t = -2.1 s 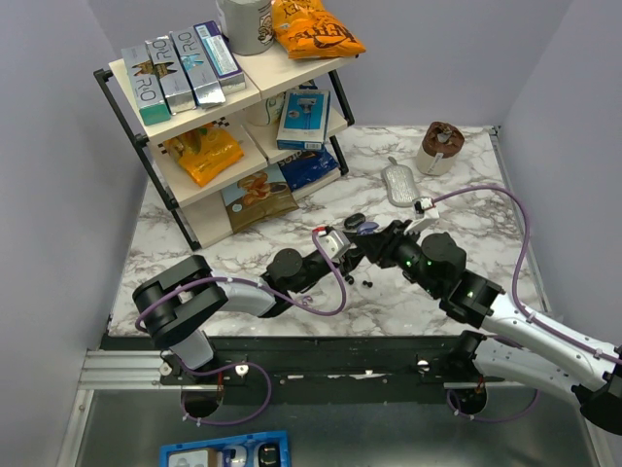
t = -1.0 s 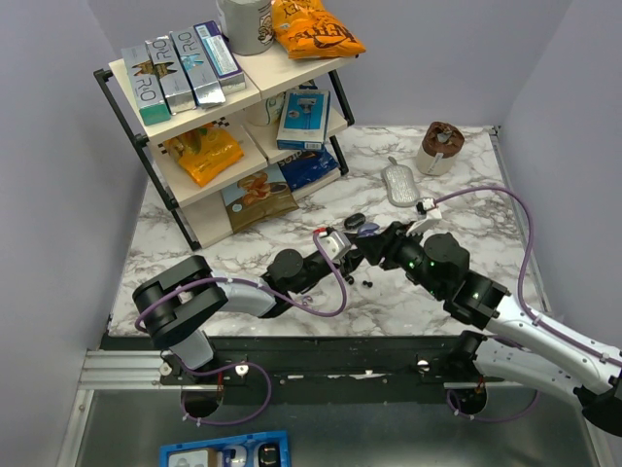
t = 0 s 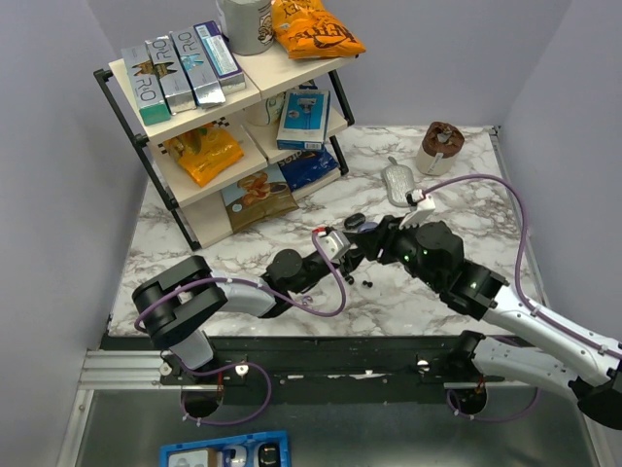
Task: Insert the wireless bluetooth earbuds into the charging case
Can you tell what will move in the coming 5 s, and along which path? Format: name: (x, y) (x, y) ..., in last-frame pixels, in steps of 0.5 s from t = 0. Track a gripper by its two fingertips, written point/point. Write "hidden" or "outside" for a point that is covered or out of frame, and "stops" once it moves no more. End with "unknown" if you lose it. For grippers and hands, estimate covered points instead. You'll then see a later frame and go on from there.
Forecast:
lavender charging case: (368, 233) (371, 226) (374, 220) (374, 221) (374, 222) (373, 223) (373, 222) (373, 222) (374, 223) (374, 224) (369, 227)
robot's left gripper: (369, 233)/(376, 242) (376, 223)/(382, 231) (377, 220)/(384, 228) (377, 221)/(384, 229) (376, 222)/(383, 231) stops
robot's right gripper: (355, 235)/(368, 233) (357, 226)/(371, 224) (362, 220)/(378, 217) (371, 218)/(377, 217) (374, 219)/(375, 219) (376, 219)/(376, 219) (367, 222)/(367, 222) (367, 222)/(367, 222) (367, 223)/(367, 223) (363, 226)/(374, 224) (374, 222)/(374, 222)

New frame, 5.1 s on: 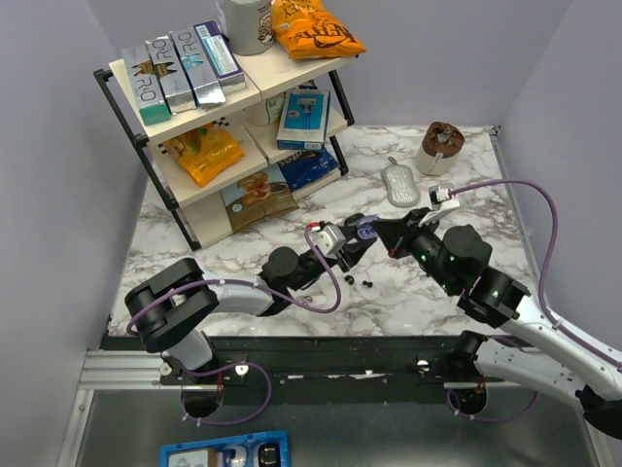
lavender charging case: (367, 228) (339, 232) (288, 231) (287, 239) (291, 241) (293, 243) (286, 243) (284, 243) (287, 244) stops
robot's left gripper: (370, 227)/(377, 236) (340, 230)/(348, 238) (281, 227)/(292, 233) (288, 237)/(298, 244) (292, 239)/(302, 246) (294, 241)/(304, 248) (288, 241)/(298, 247) (287, 240)/(297, 247) (290, 241)/(299, 248) stops
robot's right gripper: (376, 220)/(376, 220) (380, 222)/(380, 222) (353, 252)/(353, 252) (349, 261)/(349, 261) (343, 265)/(354, 265) (339, 245)/(346, 244) (350, 263)/(363, 261) (357, 268)/(368, 266) (356, 270)/(366, 268) (355, 268)/(361, 266) (356, 266)/(356, 266)

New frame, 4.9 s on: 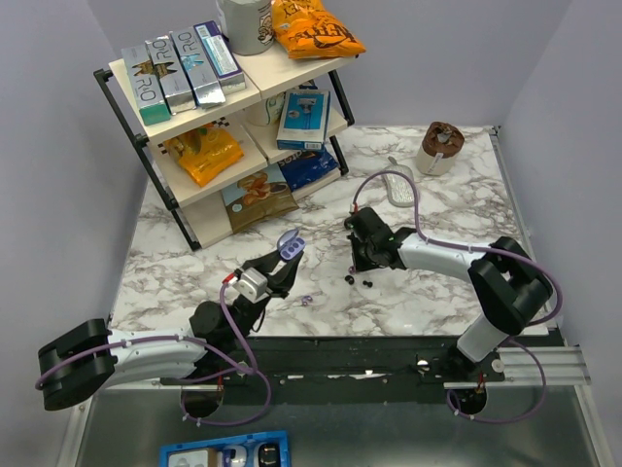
lavender charging case: (291, 245) (298, 245) (313, 245) (339, 237) (350, 233) (355, 229) (356, 229) (357, 230) (353, 233) (332, 243) (318, 256)
purple earbud: (352, 270) (354, 257) (363, 243) (371, 231) (368, 228) hidden hidden hidden (378, 279) (388, 295) (395, 305)
robot's left gripper: (293, 243)/(302, 250) (295, 244)/(304, 251) (315, 245)/(323, 252) (344, 235)/(351, 243) (351, 233)/(357, 242) (359, 229)/(365, 238) (360, 231)/(366, 240) (361, 231)/(367, 240) (356, 235)/(362, 243) (329, 236)/(337, 245) (321, 254)/(329, 263)
robot's right gripper: (356, 266)/(356, 266) (359, 249)/(359, 249) (371, 235)/(371, 235) (377, 226)/(377, 226) (374, 222)/(374, 222) (365, 226)/(365, 226) (353, 234)/(353, 234) (373, 226)/(373, 226) (382, 218)/(382, 218) (387, 231)/(403, 230) (383, 289)/(396, 288)

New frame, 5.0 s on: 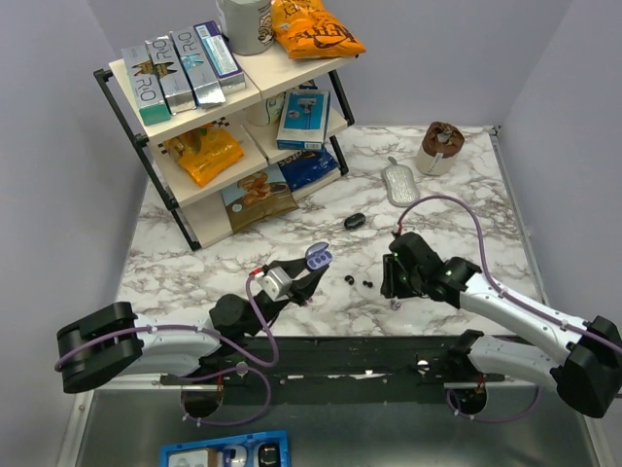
lavender charging case: (318, 256) (316, 260) (314, 262) (313, 262) (308, 259) (304, 256) (307, 258) (308, 259) (303, 257) (295, 255) (289, 255)
purple earbud: (395, 305) hidden hidden (391, 302) (376, 271) (365, 240) (364, 248) (362, 254) (362, 254) hidden hidden
robot's left gripper: (321, 254)/(329, 263) (319, 258)/(327, 267) (316, 261)/(324, 269) (315, 261)/(323, 269) (311, 258)/(319, 266) (305, 255)/(314, 263) (309, 258)/(317, 265) (310, 259)/(318, 267) (307, 257)/(316, 264) (293, 253)/(301, 260) (288, 256)/(297, 262)
robot's right gripper: (383, 289)/(396, 288) (388, 299)/(405, 301) (392, 304)/(404, 306) (397, 302)/(397, 302) (381, 268)/(381, 268) (371, 242)/(371, 242) (369, 248)/(370, 248) (365, 244)/(374, 246) (350, 254)/(363, 246) (315, 282)/(326, 274) (304, 298)/(317, 289)

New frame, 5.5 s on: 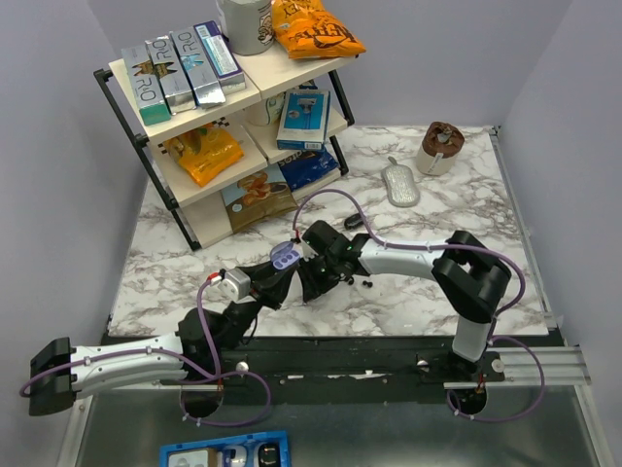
purple earbud: (307, 300) (311, 295) (327, 270) (332, 265) (332, 266) (332, 266) (328, 267) (322, 265) (323, 266) stops
robot's right gripper: (305, 300)/(312, 295) (310, 295)/(311, 294) (332, 265)/(334, 265) (332, 261)/(343, 264) (337, 249)/(347, 246) (341, 254)/(341, 254) (336, 269)/(336, 269) (325, 265)/(330, 262) (327, 261)/(336, 257) (323, 261)/(332, 257) (324, 268)/(334, 264)

